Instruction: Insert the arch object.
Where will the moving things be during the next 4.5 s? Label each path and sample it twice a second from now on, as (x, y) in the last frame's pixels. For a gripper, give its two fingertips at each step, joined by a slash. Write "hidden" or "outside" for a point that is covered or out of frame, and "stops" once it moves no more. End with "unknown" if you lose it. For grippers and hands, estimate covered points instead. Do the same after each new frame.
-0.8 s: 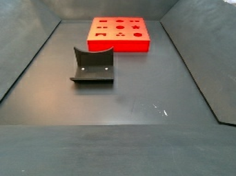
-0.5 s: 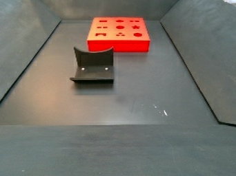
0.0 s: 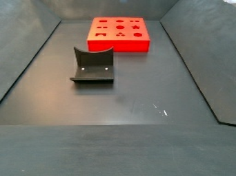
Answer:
blue arch-shaped peg: (124, 0) (113, 2) (108, 9) (105, 12) (100, 12) (97, 12) (98, 14) (101, 20) (100, 20) (103, 24)
robot gripper: outside outside (110, 10)/(104, 8) (107, 10)/(103, 8) (101, 11)/(99, 9) (97, 11)/(97, 9) (97, 13)/(98, 11) (101, 18)/(102, 16) (99, 19)/(100, 17) (103, 23)/(103, 21)

